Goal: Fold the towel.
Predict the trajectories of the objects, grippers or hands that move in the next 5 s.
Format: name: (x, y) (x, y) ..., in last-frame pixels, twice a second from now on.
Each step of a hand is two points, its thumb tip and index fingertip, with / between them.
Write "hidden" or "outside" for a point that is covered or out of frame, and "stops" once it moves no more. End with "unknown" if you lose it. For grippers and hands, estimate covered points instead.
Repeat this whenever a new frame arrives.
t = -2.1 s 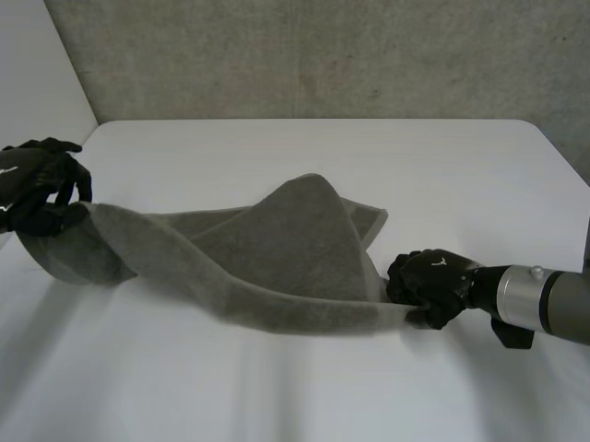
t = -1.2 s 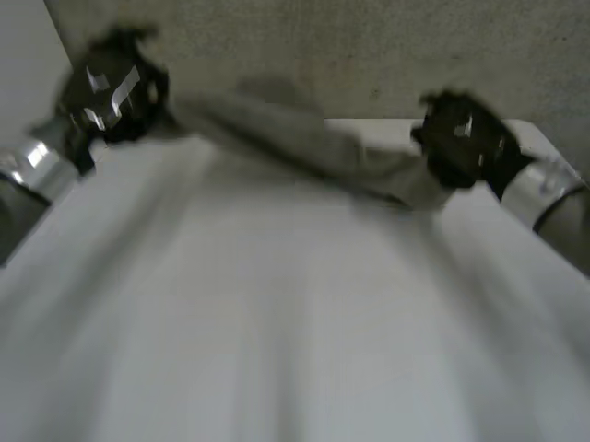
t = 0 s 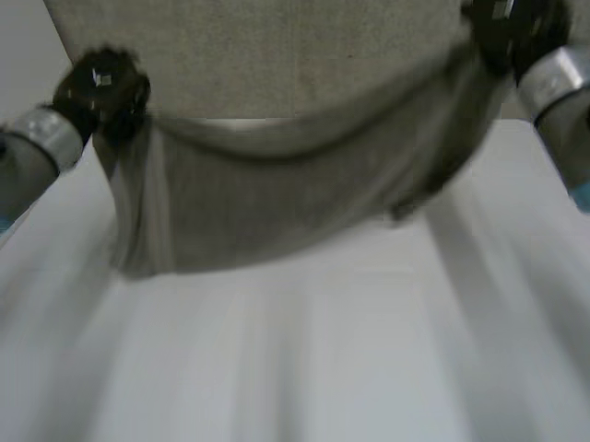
gray towel: (286, 177) (332, 124) (292, 189) (268, 217) (294, 243) (306, 251) (290, 230) (282, 224) (280, 229) stops
left hand: (136, 124)/(144, 110) (112, 93)/(121, 81) (96, 146)/(101, 136) (93, 182)/(97, 173) (119, 237)/(123, 227) (132, 257)/(137, 246) (133, 218)/(139, 205) (137, 205)/(144, 190) (141, 212)/(150, 194) (135, 231)/(151, 199) (129, 249)/(152, 205)
right hand: (490, 64)/(478, 44) (481, 105)/(474, 87) (473, 201)/(465, 188) (497, 239)/(482, 222) (511, 257)/(497, 243) (516, 248)/(503, 233) (457, 191)/(444, 172) (426, 174)/(414, 154) (419, 187)/(408, 165) (432, 213)/(419, 181) (445, 239)/(430, 198)

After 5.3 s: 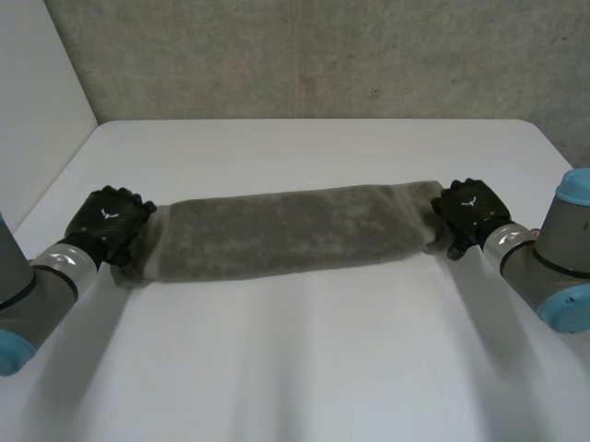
gray towel: (284, 232) (288, 237) (343, 243) (387, 247) (345, 248) (312, 250) (314, 250) (315, 250) (379, 261) (345, 259) (372, 263)
left hand: (125, 261)/(153, 208) (128, 275)/(144, 214) (137, 278)/(155, 215) (143, 265)/(161, 197) (163, 241)/(179, 171) (187, 227)/(201, 155) (222, 251)/(237, 181) (250, 270)/(267, 202) (252, 273)/(266, 203) (242, 260)/(265, 188) (281, 258)/(306, 183)
right hand: (453, 255)/(436, 207) (470, 235)/(458, 209) (535, 225)/(526, 199) (573, 175)/(556, 152) (428, 209)/(393, 154) (320, 240)/(273, 165) (355, 260)/(329, 214) (381, 274)/(377, 252) (473, 270)/(467, 249) (348, 244)/(331, 214) (431, 261)/(419, 236)

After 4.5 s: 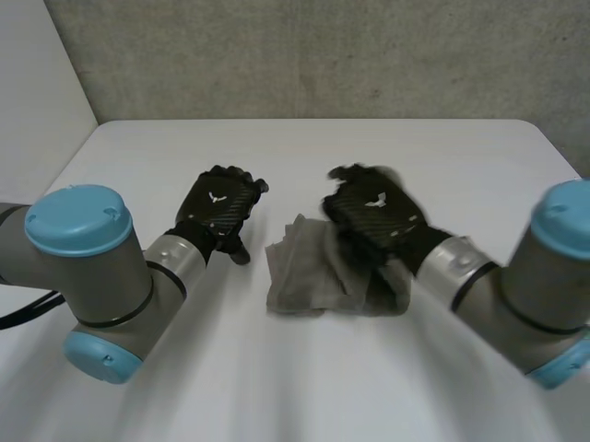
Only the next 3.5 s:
gray towel: (345, 259) (372, 263) (395, 266) (397, 267) (376, 267) (352, 269) (346, 271) (348, 273)
left hand: (242, 260)/(265, 188) (281, 258)/(306, 183) (320, 269)/(348, 194) (354, 318)/(385, 247) (314, 265)/(338, 188) (270, 231)/(285, 153) (280, 253)/(293, 178) (315, 290)/(331, 219)
right hand: (348, 244)/(331, 214) (431, 261)/(419, 236) (497, 276)/(489, 256) (497, 278)/(489, 259) (423, 266)/(411, 241) (327, 287)/(312, 262) (332, 300)/(317, 255) (391, 291)/(376, 210)

